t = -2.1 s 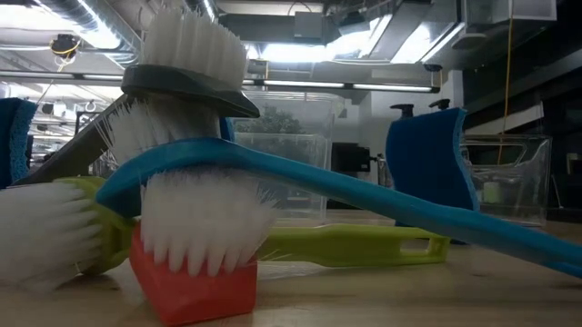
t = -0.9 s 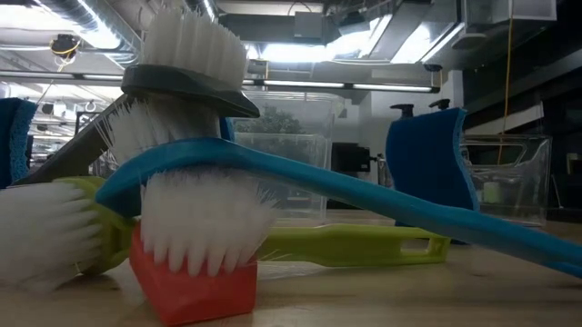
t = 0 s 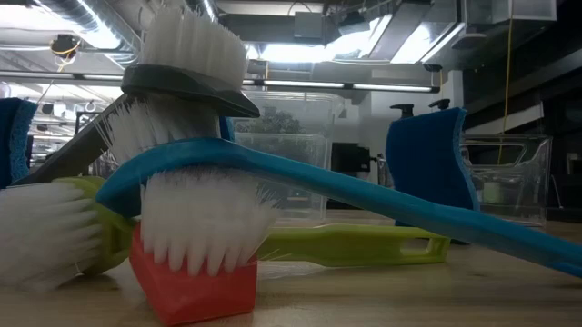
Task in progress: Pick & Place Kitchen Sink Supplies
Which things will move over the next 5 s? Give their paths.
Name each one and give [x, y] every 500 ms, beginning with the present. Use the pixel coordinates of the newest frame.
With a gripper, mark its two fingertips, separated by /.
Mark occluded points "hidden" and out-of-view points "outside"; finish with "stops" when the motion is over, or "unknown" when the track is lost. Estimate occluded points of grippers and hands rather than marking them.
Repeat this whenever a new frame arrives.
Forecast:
blue sponge: hidden [580, 177] [544, 38] [454, 37] [365, 35] [276, 34] [276, 111] [276, 137] [276, 162] stops
black robot gripper: outside outside outside outside outside [283, 13]/[277, 9] [284, 88]/[278, 86] [287, 114]/[282, 112] [287, 140]/[282, 137] stops

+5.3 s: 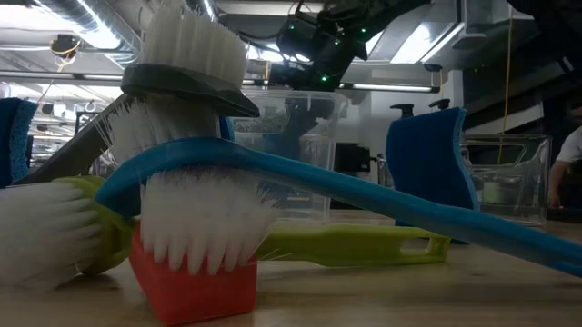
blue sponge: [275, 165] [272, 181] stops
black robot gripper: [286, 144]/[280, 142] [280, 147]/[290, 153] [277, 147]/[287, 151] [281, 123]/[290, 129] [288, 69]/[296, 64] [357, 45]/[341, 32] outside outside outside outside outside

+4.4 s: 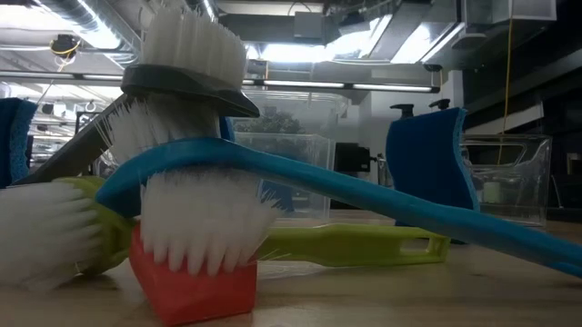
blue sponge: [431, 177] [431, 177] [431, 177] [430, 178] [430, 176] [393, 96] [356, 16] [304, 19] [281, 80] [268, 130] [261, 142]
black robot gripper: outside outside [450, 105]/[470, 107] [431, 128]/[448, 126] [433, 133]/[442, 130] outside outside outside outside [278, 95]/[274, 96] [272, 111]/[269, 110]

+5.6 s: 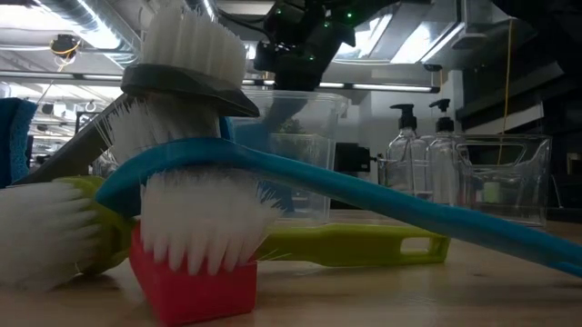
blue sponge: [253, 157] [257, 159] [259, 166] [259, 179] stops
black robot gripper: [265, 130]/[262, 127] [270, 131]/[266, 129] [272, 138]/[271, 134] [273, 152]/[274, 141] [272, 150]/[275, 141] [283, 104]/[278, 109] outside outside outside outside outside

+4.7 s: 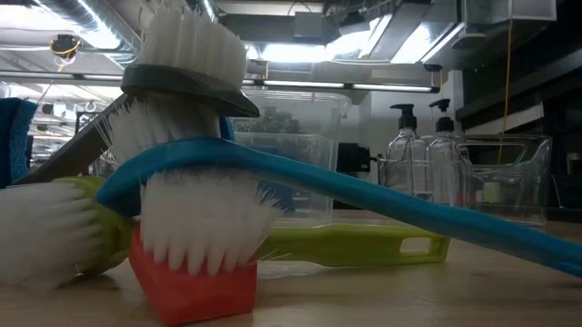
blue sponge: [198, 169] [198, 169] [198, 169] [198, 169] [198, 169] [198, 169] [207, 150] [221, 93] [233, 29] hidden hidden
black robot gripper: outside outside [245, 82]/[227, 65] [235, 83]/[216, 72] [228, 103]/[208, 96] [225, 126]/[212, 121] [235, 107]/[224, 103] [246, 50]/[236, 46] outside outside outside

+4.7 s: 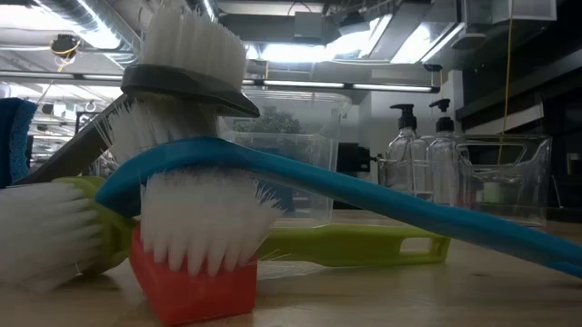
blue sponge: hidden [281, 9] [283, 27] [280, 88] [280, 136] [278, 148] [277, 164] [280, 170] [286, 180] stops
black robot gripper: outside outside outside [295, 56]/[290, 54] [292, 100]/[287, 101] [289, 120]/[285, 118] [287, 135]/[283, 133] [290, 140]/[287, 137] [288, 144]/[293, 137] [284, 127]/[289, 120] [271, 83]/[278, 76]

